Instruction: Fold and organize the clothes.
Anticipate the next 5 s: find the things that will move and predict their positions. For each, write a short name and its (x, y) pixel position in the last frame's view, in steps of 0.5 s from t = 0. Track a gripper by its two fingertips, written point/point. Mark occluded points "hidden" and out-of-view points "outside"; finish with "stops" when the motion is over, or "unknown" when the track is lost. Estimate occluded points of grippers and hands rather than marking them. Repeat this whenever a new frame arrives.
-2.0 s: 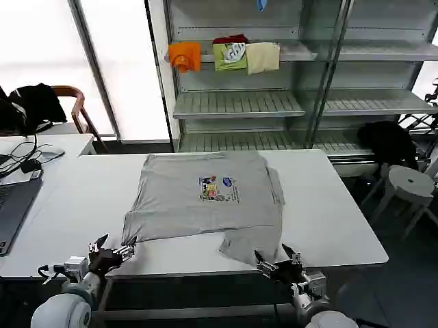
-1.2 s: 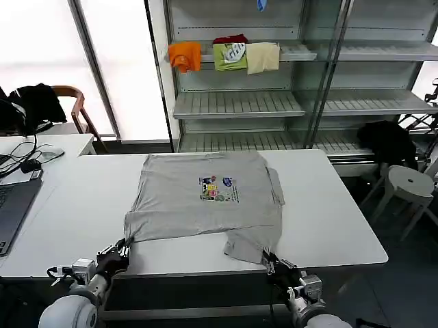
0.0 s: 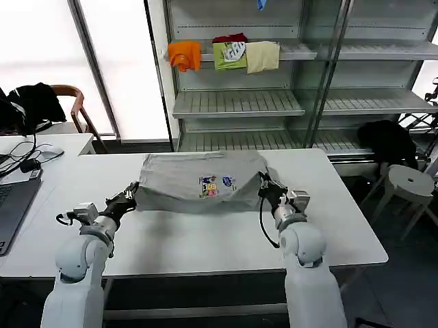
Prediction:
grey printed shirt: (207, 182) (207, 180) (207, 180) (207, 180) (207, 180) (207, 180) (207, 180) (207, 186) (203, 199) (198, 216) (196, 219)
robot's left gripper: (135, 182)/(136, 182) (128, 182)/(147, 180) (128, 183)/(148, 180) (129, 188)/(149, 188) (128, 195)/(150, 195) (132, 199)/(147, 199) (138, 204)/(138, 204) (135, 206)/(135, 206) (120, 222)/(120, 222) (98, 245)/(122, 242) (85, 239)/(111, 235)
robot's right gripper: (259, 167)/(259, 167) (246, 165)/(265, 164) (249, 156)/(269, 155) (250, 174)/(270, 173) (266, 192)/(287, 191) (279, 197)/(279, 197) (275, 199)/(275, 199) (277, 203)/(277, 203) (280, 218)/(280, 218) (263, 243)/(286, 238) (266, 230)/(292, 226)

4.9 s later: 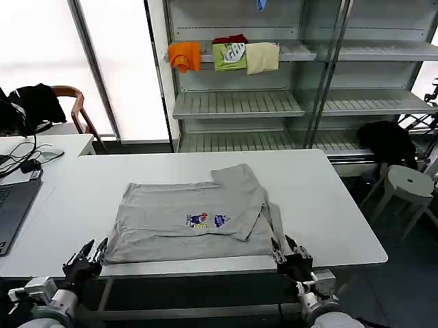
grey printed shirt: (196, 219) (196, 219) (196, 219) (196, 219) (196, 218) (196, 218) (194, 218) (192, 218) (192, 221) (192, 229) (192, 230)
robot's left gripper: (87, 243)/(114, 239) (94, 210)/(120, 208) (115, 176)/(137, 175) (124, 177)/(143, 176) (122, 181)/(141, 181) (133, 185)/(133, 185) (133, 183)/(133, 183) (131, 177)/(131, 177) (124, 187)/(124, 187) (125, 202)/(125, 202) (123, 206)/(123, 206)
robot's right gripper: (266, 236)/(292, 231) (255, 194)/(279, 190) (244, 159)/(264, 155) (239, 166)/(256, 162) (238, 172)/(255, 169) (246, 172)/(246, 172) (246, 166)/(246, 166) (241, 166)/(241, 166) (247, 182)/(247, 182) (254, 196)/(254, 196) (257, 202)/(257, 202)

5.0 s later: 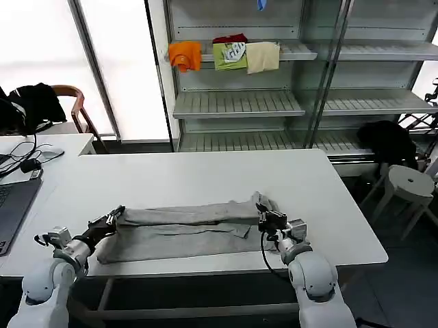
grey printed shirt: (192, 230) (192, 231) (192, 231) (192, 231) (192, 231) (190, 230) (175, 227) (122, 219) (120, 219) (129, 222) (136, 224)
robot's left gripper: (123, 206)/(123, 206) (120, 210)/(120, 209) (111, 215)/(131, 215) (101, 219)/(123, 217) (109, 225)/(119, 224) (120, 231)/(120, 231) (113, 218)/(113, 218) (56, 191)/(56, 191) (52, 180)/(52, 180) (132, 201)/(132, 201) (160, 208)/(174, 211)
robot's right gripper: (257, 202)/(257, 202) (257, 209)/(257, 209) (256, 212)/(277, 205) (278, 185)/(302, 182) (285, 173)/(309, 171) (291, 171)/(315, 169) (292, 168)/(318, 167) (289, 171)/(314, 169) (288, 176)/(313, 174) (289, 180)/(315, 177) (288, 180)/(314, 177)

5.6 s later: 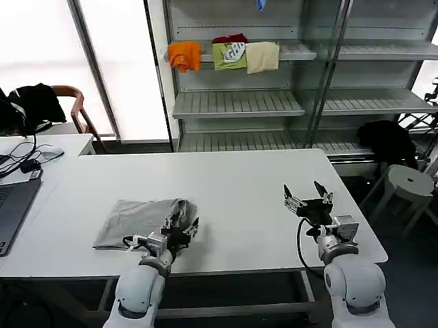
grey printed shirt: (144, 226) (144, 226) (144, 226) (144, 226) (144, 226) (145, 226) (146, 226) (126, 222) (45, 204) (39, 196) (70, 216)
robot's left gripper: (175, 211)/(197, 217) (187, 214)/(209, 219) (125, 188)/(149, 190) (94, 200)/(118, 199) (99, 211)/(121, 210) (104, 218)/(116, 217) (118, 218)/(118, 218) (103, 209)/(104, 209) (28, 182)/(31, 183) (21, 163)/(27, 165) (102, 194)/(111, 197)
robot's right gripper: (286, 182)/(312, 179) (288, 182)/(314, 179) (285, 181)/(311, 178) (285, 181)/(310, 177) (285, 180)/(310, 176) (284, 180)/(309, 177) (284, 180)/(309, 177) (286, 181)/(310, 178) (285, 184)/(309, 181) (287, 189)/(311, 187) (289, 193)/(313, 190)

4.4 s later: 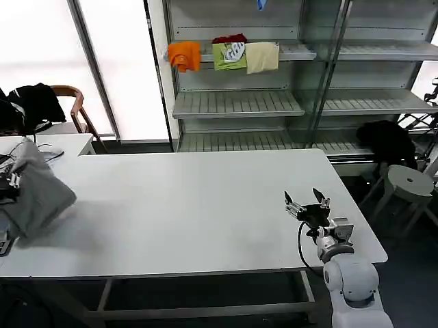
grey printed shirt: (32, 191) (68, 215) (75, 219) (78, 220) (78, 220) (78, 220) (78, 220) (82, 220) (105, 217) (127, 215) (152, 213)
robot's left gripper: (10, 159)/(16, 160) (87, 193)/(97, 195) (153, 198)/(161, 201) (162, 192)/(184, 198) (115, 199)/(139, 204) (108, 208)/(132, 213) (109, 213)/(128, 217) (121, 217)/(121, 217) (118, 212)/(118, 212) (138, 201)/(138, 201) (188, 198)/(188, 198)
robot's right gripper: (287, 188)/(311, 185) (290, 193)/(313, 190) (291, 192)/(315, 190) (288, 193)/(311, 190) (282, 194)/(305, 191) stops

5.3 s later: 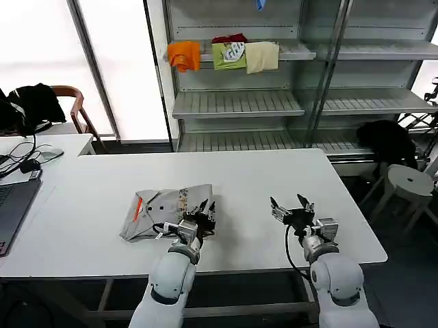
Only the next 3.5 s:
grey printed shirt: (170, 213) (172, 215) (177, 213) (182, 211) (187, 209) (213, 210) (225, 210) (227, 210)
robot's left gripper: (197, 197)/(219, 203) (184, 187)/(209, 193) (109, 187)/(135, 187) (72, 192)/(98, 189) (66, 195)/(92, 192) (74, 198)/(99, 195) (79, 200)/(103, 197) (99, 191)/(122, 189)
robot's right gripper: (276, 195)/(299, 192) (236, 195)/(256, 194) (206, 210)/(214, 210) (205, 215)/(205, 215) (217, 197)/(217, 197) (248, 195)/(248, 195) (252, 198)/(272, 197) (288, 196)/(310, 191)

